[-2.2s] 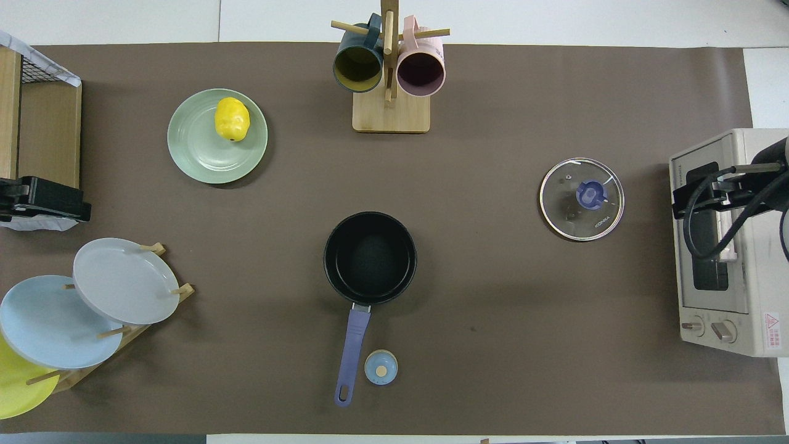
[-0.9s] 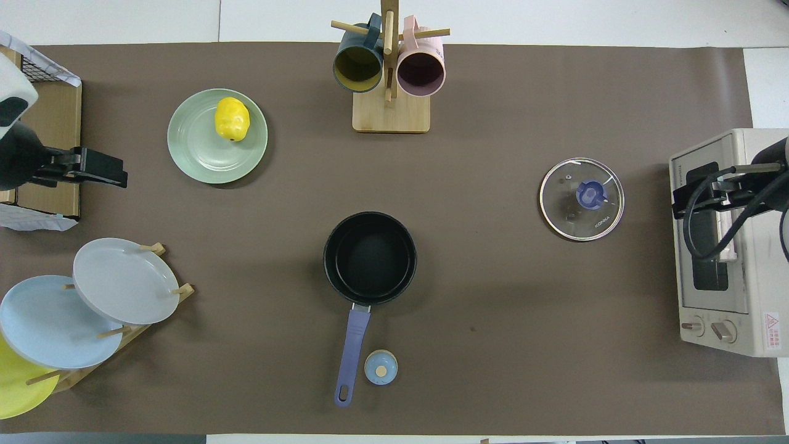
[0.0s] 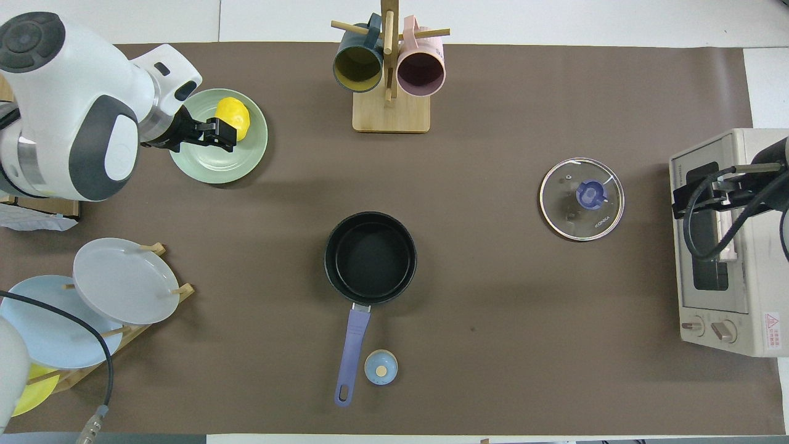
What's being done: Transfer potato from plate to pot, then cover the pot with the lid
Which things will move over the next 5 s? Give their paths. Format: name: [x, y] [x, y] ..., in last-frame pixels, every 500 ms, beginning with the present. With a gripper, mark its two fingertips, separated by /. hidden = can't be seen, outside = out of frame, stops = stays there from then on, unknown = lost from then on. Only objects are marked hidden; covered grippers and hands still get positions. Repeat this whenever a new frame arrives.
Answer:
yellow potato: [232, 118] [232, 118] [232, 118] [232, 118] [232, 118] [232, 118] [232, 118] [229, 114] [230, 121] [297, 176] [356, 227]
robot's left gripper: [249, 142]/[203, 144] [258, 142]/[215, 144] [247, 125]/[203, 130] [246, 120]/[203, 126] [244, 114]/[201, 120] [246, 108]/[204, 114] [249, 116]/[209, 121] [241, 116]/[215, 120] [230, 108]/[199, 115] [343, 187]/[309, 194] [371, 227]/[341, 231]
robot's right gripper: [746, 209]/[678, 211] [746, 209]/[678, 211] [746, 209]/[678, 211] [746, 209]/[678, 211] [746, 209]/[678, 211] [735, 213]/[669, 215] [643, 200]/[586, 209] [633, 187]/[586, 198] [620, 184]/[576, 198] [607, 185]/[566, 201] [607, 181]/[569, 200]

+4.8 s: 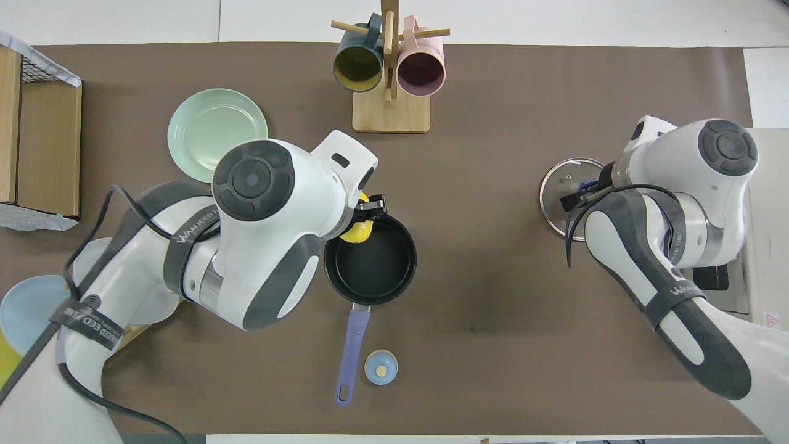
yellow potato: [355, 218] [359, 243] [362, 256] hidden hidden [364, 258] stops
glass lid with blue knob: [581, 199] [581, 199] [581, 200] [557, 197] [543, 197] [499, 203] [444, 216] [408, 228] [374, 241] [367, 247] [367, 251]
robot's left gripper: [373, 224]/[342, 229] [371, 236]/[342, 240] [376, 253]/[348, 256] [381, 257]/[354, 259] [386, 252]/[346, 254] [334, 191]/[283, 198] [186, 145]/[126, 151] [98, 171]/[34, 168] [106, 202]/[42, 198] [110, 218]/[43, 212] [95, 211]/[23, 209]
robot's right gripper: [606, 184]/[566, 202] [609, 182]/[572, 200] [598, 187]/[572, 199] [572, 183]/[543, 195] [554, 182]/[522, 193] [521, 190]/[488, 198] [457, 207]/[422, 212] [405, 229]/[369, 233] [394, 235]/[360, 241] [384, 238]/[351, 243] [385, 239]/[352, 245]

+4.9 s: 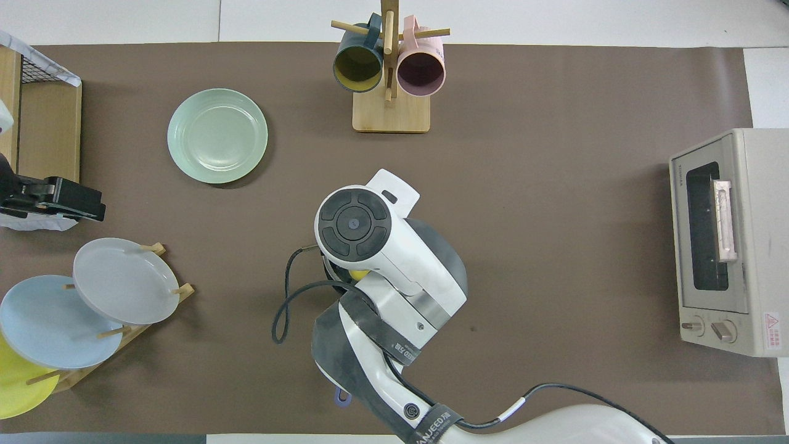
robot's left gripper: [95, 211]/[23, 210] [98, 202]/[26, 202] [101, 194]/[32, 195] stops
robot's right gripper: [385, 239]/[352, 244] [381, 244]/[348, 250] [383, 247]/[350, 254] [387, 250]/[354, 256] [385, 249]/[352, 254] [384, 249]/[351, 254] [388, 247]/[347, 252] [409, 217]/[357, 221] [448, 197]/[391, 202] [597, 174]/[531, 176] [684, 219]/[616, 222]

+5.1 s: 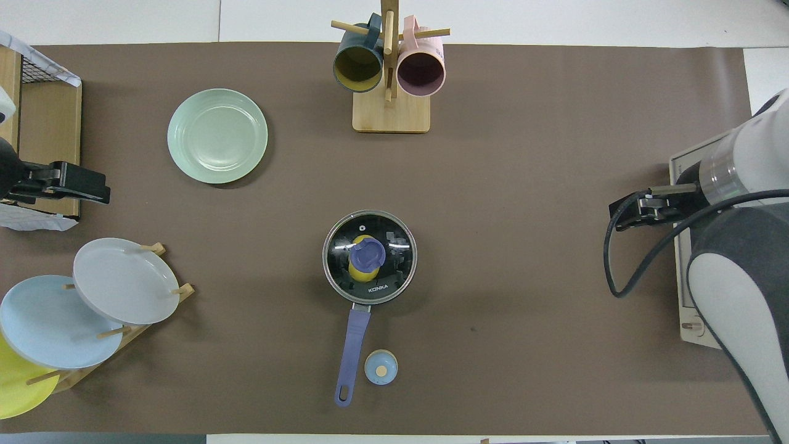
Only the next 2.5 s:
robot's right gripper: [691, 221]/[623, 223] [709, 219]/[643, 218] [715, 213]/[648, 212] [724, 213]/[656, 212] [733, 212]/[664, 211] [739, 212]/[670, 210]

